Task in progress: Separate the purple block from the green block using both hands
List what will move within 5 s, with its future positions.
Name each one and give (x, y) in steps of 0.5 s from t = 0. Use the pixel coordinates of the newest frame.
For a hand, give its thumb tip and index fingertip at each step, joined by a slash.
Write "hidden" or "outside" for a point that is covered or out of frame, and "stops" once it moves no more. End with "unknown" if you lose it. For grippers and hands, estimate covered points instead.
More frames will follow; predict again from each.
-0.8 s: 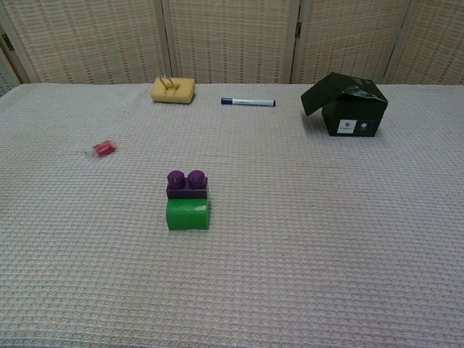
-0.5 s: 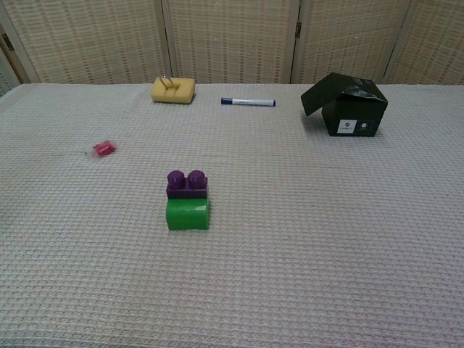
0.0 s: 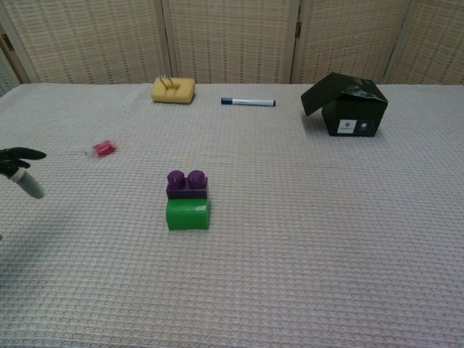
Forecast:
purple block: (187, 186) (187, 186) (187, 186) (187, 186) (184, 182) (175, 168) (170, 149) (169, 115) (169, 94) (176, 99) (183, 102)
green block: (188, 210) (188, 210) (188, 210) (188, 210) (186, 206) (181, 193) (181, 178) (184, 146) (187, 128) (193, 132) (199, 136)
left robot hand: (1, 237)/(42, 196) (113, 195)/(134, 163) (155, 189)/(170, 160) (176, 192)/(188, 168) (177, 193)/(185, 172) (170, 180)/(174, 158) (164, 165)/(166, 139) (165, 133)/(165, 108) (165, 112)/(166, 89) (172, 118)/(172, 94) (178, 121)/(178, 96)
right robot hand: outside outside outside outside outside (463, 178)/(458, 86) (450, 176)/(381, 88) (334, 151)/(281, 87) (289, 157)/(244, 102) (262, 156)/(223, 102) (236, 153)/(207, 103)

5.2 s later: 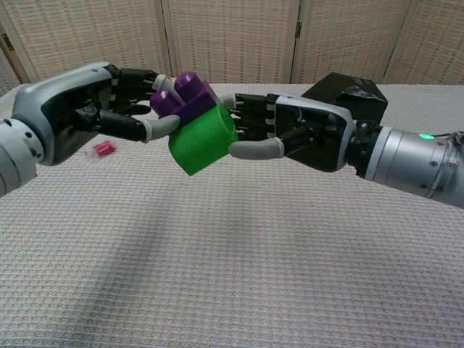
purple block: (184, 99) (184, 98) (183, 96) (173, 75) (156, 87) (150, 150) (154, 192) (160, 207) (170, 211) stops
green block: (201, 134) (195, 136) (197, 132) (212, 138) (235, 139) (307, 162) (351, 180) (353, 188) (343, 201) (350, 203) (350, 203)
left robot hand: (179, 119)/(179, 94) (178, 116)/(178, 90) (177, 115)/(178, 89) (172, 94)/(170, 70) (155, 105)/(155, 79) (147, 165)/(151, 141) (150, 207)/(154, 184) (153, 218)/(158, 196) (146, 206)/(158, 182) (120, 189)/(140, 151) outside
right robot hand: (229, 149)/(210, 105) (215, 153)/(204, 109) (218, 147)/(207, 106) (233, 156)/(221, 113) (257, 157)/(242, 111) (327, 177)/(305, 133) (370, 194)/(346, 152) (376, 201)/(348, 159) (388, 203)/(348, 146) (418, 173)/(373, 102) outside

